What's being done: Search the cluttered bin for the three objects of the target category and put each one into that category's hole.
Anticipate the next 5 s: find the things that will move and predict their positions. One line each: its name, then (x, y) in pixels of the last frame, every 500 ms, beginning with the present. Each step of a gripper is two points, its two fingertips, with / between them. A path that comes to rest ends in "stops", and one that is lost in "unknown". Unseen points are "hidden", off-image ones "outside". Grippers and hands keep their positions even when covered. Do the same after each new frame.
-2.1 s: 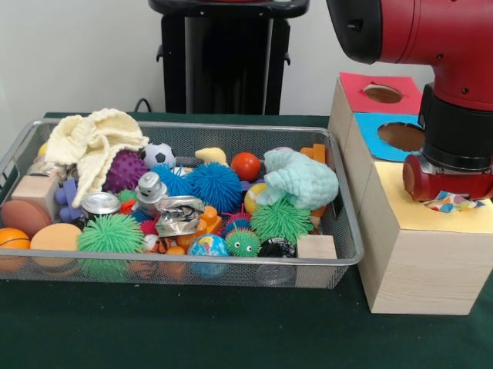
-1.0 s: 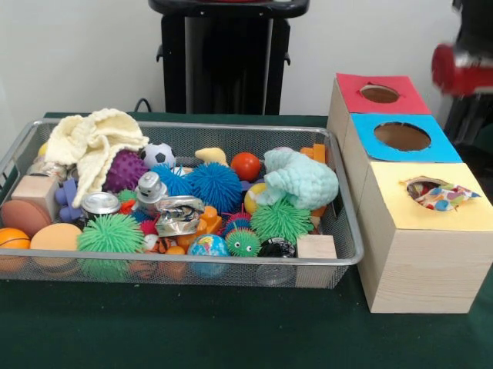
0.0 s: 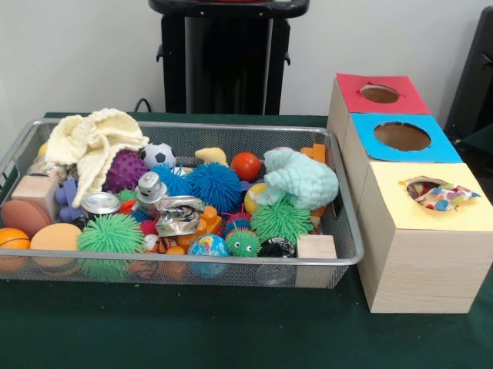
gripper: outside outside (464, 174)/(464, 174) (438, 189)/(438, 189) (447, 188)/(447, 188) (471, 184)/(471, 184) (487, 196)/(487, 196) (478, 221)/(478, 221) (469, 229)/(469, 229) (465, 228)/(465, 228) (453, 244)/(453, 244)

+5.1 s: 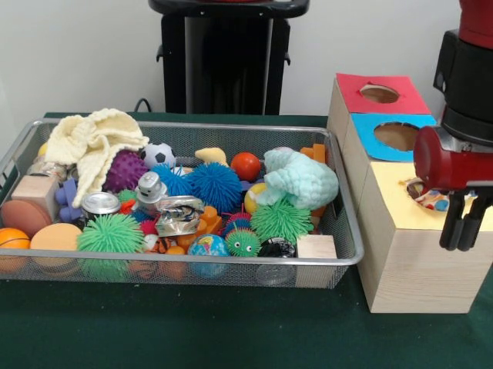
gripper: (452, 248)/(452, 248) (449, 243)/(449, 243) (448, 231)/(448, 231) (446, 229)/(446, 229) (434, 219)/(434, 219) (427, 218)/(427, 218) (450, 219)/(450, 219) (469, 214)/(469, 214) (449, 215)/(449, 215) (441, 215)/(441, 215) (439, 213)/(439, 213)

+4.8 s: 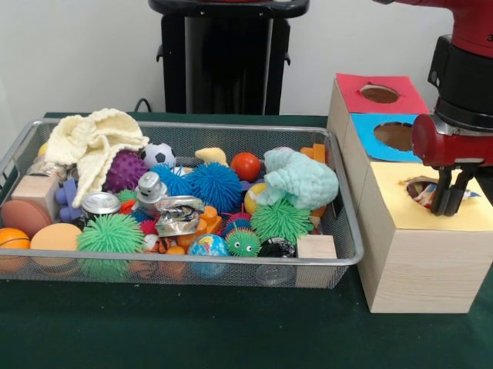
gripper: (440, 214)/(440, 214) (440, 212)/(440, 212) (440, 210)/(440, 210) (435, 202)/(435, 202) (418, 200)/(418, 200) (415, 227)/(415, 227) (430, 243)/(430, 243) (430, 243)/(430, 243) (429, 239)/(429, 239) (440, 172)/(440, 172) (472, 105)/(472, 105)

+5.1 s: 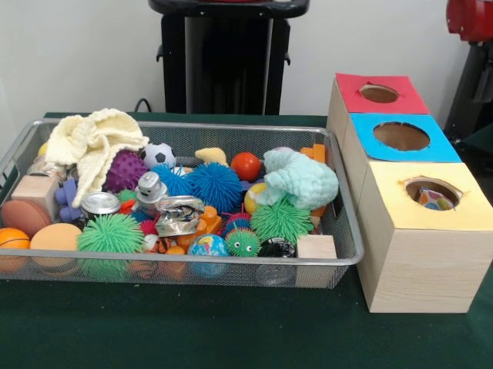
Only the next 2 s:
gripper: (475, 99)/(475, 99) (416, 104)/(416, 104) (312, 119)/(312, 119) (268, 136)/(268, 136) (254, 161)/(254, 161)

